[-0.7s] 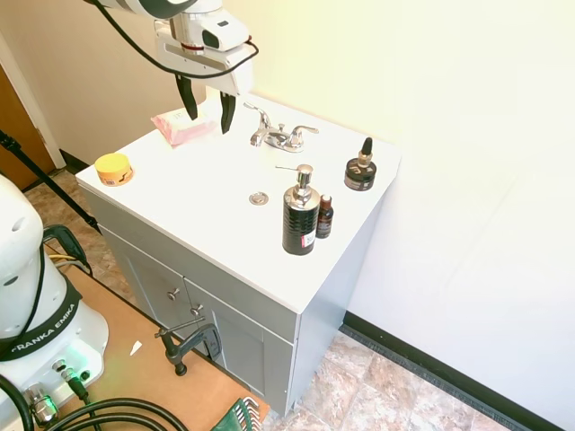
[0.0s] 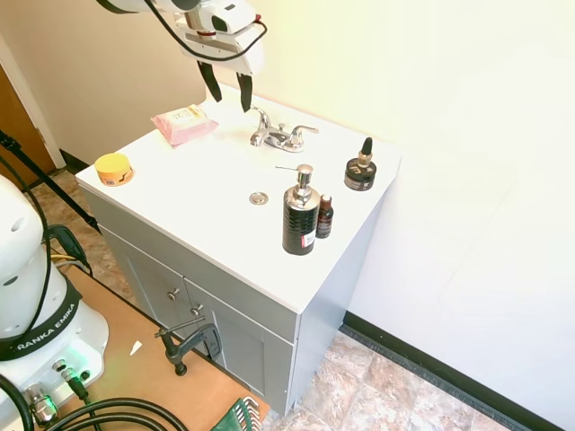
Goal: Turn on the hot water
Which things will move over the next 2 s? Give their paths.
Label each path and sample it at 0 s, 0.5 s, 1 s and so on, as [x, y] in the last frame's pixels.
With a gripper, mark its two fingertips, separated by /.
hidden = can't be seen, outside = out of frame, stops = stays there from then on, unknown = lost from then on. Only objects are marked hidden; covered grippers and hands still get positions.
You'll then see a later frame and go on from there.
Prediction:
robot gripper: [218, 101]/[245, 111] [243, 93]/[267, 101] [246, 103]/[270, 110] [248, 114]/[271, 120] [250, 123]/[271, 129]

